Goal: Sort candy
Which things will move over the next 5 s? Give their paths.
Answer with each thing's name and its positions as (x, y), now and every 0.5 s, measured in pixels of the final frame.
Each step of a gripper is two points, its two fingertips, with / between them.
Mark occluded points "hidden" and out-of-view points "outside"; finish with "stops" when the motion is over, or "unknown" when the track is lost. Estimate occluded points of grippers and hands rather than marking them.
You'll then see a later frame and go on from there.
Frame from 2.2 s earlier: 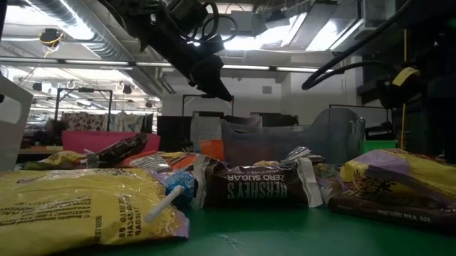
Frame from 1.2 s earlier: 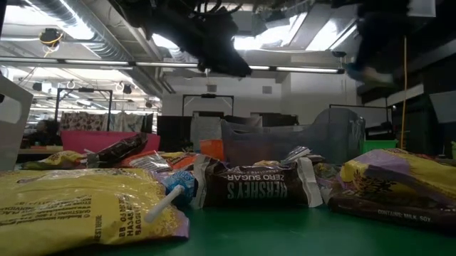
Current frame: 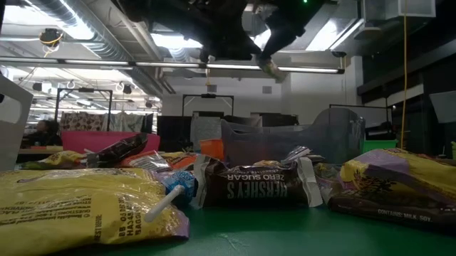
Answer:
small green and yellow wrapped candy: (270, 68) (260, 66) (255, 67) (205, 85) (135, 116) hidden hidden hidden hidden hidden hidden
robot's left gripper: (252, 57)/(259, 52) (251, 57)/(256, 54) (251, 60)/(252, 60) (202, 77)/(202, 77) (141, 108)/(141, 108) (137, 106)/(138, 109) (142, 110)/(141, 109) (111, 123)/(104, 119) (95, 148)/(86, 145) (95, 159)/(86, 158) (94, 159)/(86, 159)
robot's right gripper: (263, 55)/(263, 55) (252, 49)/(252, 49) (251, 48)/(253, 48) (260, 54)/(263, 53) (266, 60)/(269, 59) stops

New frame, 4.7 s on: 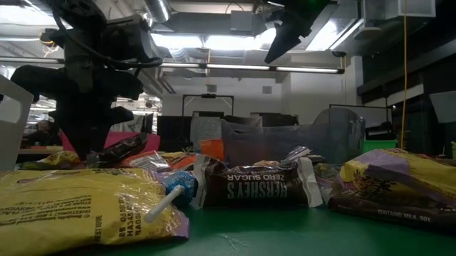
blue lollipop: hidden hidden hidden hidden hidden (168, 108) (178, 105) (214, 80) (250, 60) (284, 57) (318, 77)
yellow and purple candy packet: (177, 159) (177, 159) (177, 159) (177, 159) (176, 157) (195, 142) (182, 155) (178, 159) stops
robot's left gripper: (95, 159)/(86, 159) (93, 159)/(87, 159) (98, 159)/(93, 160) (98, 160)/(93, 160) (98, 150)/(98, 150) (133, 112)/(133, 112) (138, 107)/(138, 107) (208, 77)/(208, 77) (234, 67)/(234, 67) (276, 71)/(276, 71) (308, 99)/(308, 99)
robot's right gripper: (266, 60)/(269, 59) (266, 60)/(269, 59) (266, 60)/(269, 59) (266, 60)/(269, 59) (272, 61)/(274, 59) (314, 54)/(314, 54) (329, 74)/(329, 74) (330, 79)/(329, 79) (325, 77)/(326, 79) (313, 60)/(312, 65) (309, 56)/(309, 62)

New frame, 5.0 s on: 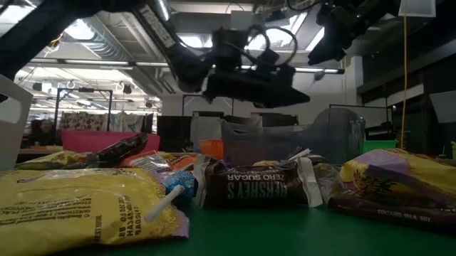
blue lollipop: (318, 77) (318, 100) hidden hidden hidden hidden hidden hidden hidden hidden hidden
yellow and purple candy packet: (178, 159) (178, 159) (178, 159) (178, 159) (178, 159) (178, 159) (178, 159) (178, 159) (179, 160) (187, 151) (175, 116)
robot's left gripper: (308, 99)/(308, 99) (301, 120)/(301, 120) (301, 119)/(305, 119) (286, 81)/(290, 80) (208, 80)/(209, 78) (172, 103)/(172, 100) (194, 122)/(192, 118) (185, 160)/(180, 160) (183, 161)/(182, 161) (182, 150)/(182, 150) (174, 94)/(174, 94)
robot's right gripper: (309, 56)/(309, 62) (309, 56)/(309, 62) (309, 56)/(309, 62) (313, 40)/(311, 50) (321, 30)/(314, 40) stops

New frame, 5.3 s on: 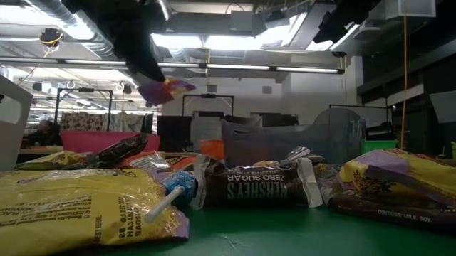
yellow and purple candy packet: (165, 91) (125, 104) hidden hidden hidden hidden hidden hidden hidden hidden hidden
blue lollipop: hidden hidden hidden hidden hidden hidden hidden hidden hidden (209, 120) (232, 74)
robot's left gripper: (162, 80)/(162, 80) (115, 103)/(115, 103) (112, 104)/(112, 104) (129, 99)/(131, 99) (178, 88)/(179, 85) (189, 130)/(189, 128) (183, 162)/(182, 163) (181, 173)/(181, 174) (182, 163)/(182, 163) (185, 124)/(185, 124) (219, 87)/(219, 87)
robot's right gripper: (323, 29)/(315, 39) (323, 29)/(316, 40) (323, 29)/(316, 40) (323, 29)/(316, 40) (323, 29)/(316, 40) (323, 29)/(316, 40) (323, 29)/(316, 40) (324, 30)/(316, 40) (324, 30)/(316, 40) (316, 46)/(312, 50) (313, 53)/(313, 51)

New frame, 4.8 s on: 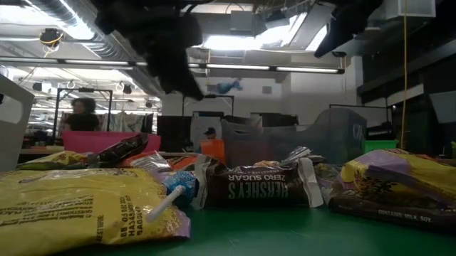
blue lollipop: (223, 87) (244, 55) (279, 41) (323, 75) (324, 118) hidden hidden hidden hidden hidden hidden
robot's left gripper: (204, 96)/(204, 96) (237, 66)/(237, 66) (276, 57)/(276, 57) (318, 89)/(318, 89) (311, 118)/(313, 118) (316, 91)/(321, 89) (294, 62)/(298, 58) (271, 37)/(271, 29) (245, 37)/(247, 28) (212, 26)/(210, 19) (151, 47)/(145, 37)
robot's right gripper: (316, 56)/(316, 55) (310, 50)/(309, 49) (308, 45)/(306, 46) (315, 19)/(312, 25) (328, 26)/(325, 34) (357, 26)/(353, 39) (418, 14)/(406, 35) outside/(443, 53) (439, 91)/(420, 103) (437, 132)/(429, 138) (417, 141)/(419, 148)

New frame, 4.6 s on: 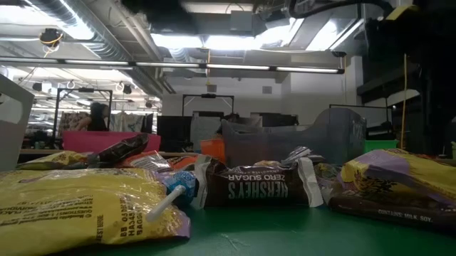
orange wrapped candy: hidden hidden hidden (425, 147) (372, 111) (284, 52) (256, 73) (237, 97) (234, 113) hidden hidden
robot's left gripper: (195, 33)/(192, 27) (149, 45)/(144, 35) (151, 43)/(145, 33) (154, 42)/(150, 32) (154, 42)/(150, 32) (154, 42)/(150, 32) (155, 43)/(151, 34) (159, 51)/(159, 44) (163, 55)/(163, 49) (164, 57)/(165, 50) (167, 62)/(170, 54)
robot's right gripper: (434, 130)/(429, 137) (418, 149)/(420, 154) (439, 188)/(439, 187) (440, 185)/(439, 184) (392, 75)/(388, 78) (271, 54)/(271, 55) (238, 68)/(239, 69) (228, 98)/(230, 98) (227, 110)/(229, 110) (229, 109)/(234, 109) (262, 69)/(264, 71)

